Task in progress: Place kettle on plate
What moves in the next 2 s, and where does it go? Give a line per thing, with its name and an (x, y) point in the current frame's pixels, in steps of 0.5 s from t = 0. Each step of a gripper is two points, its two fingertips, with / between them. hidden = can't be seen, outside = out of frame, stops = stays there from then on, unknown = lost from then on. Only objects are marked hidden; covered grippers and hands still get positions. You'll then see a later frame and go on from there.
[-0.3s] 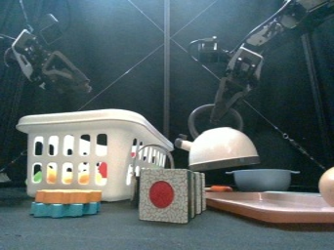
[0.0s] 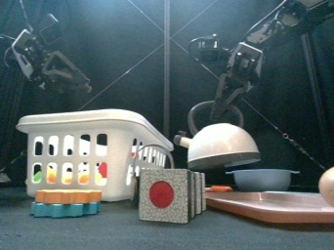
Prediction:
cream kettle with gray handle: (221, 140) (231, 139) (243, 150) (251, 167) (250, 167)
right gripper: (212, 120)/(216, 118) (219, 115)/(223, 114) (225, 115)/(230, 114) (227, 114)/(233, 114) (224, 108)/(233, 110)

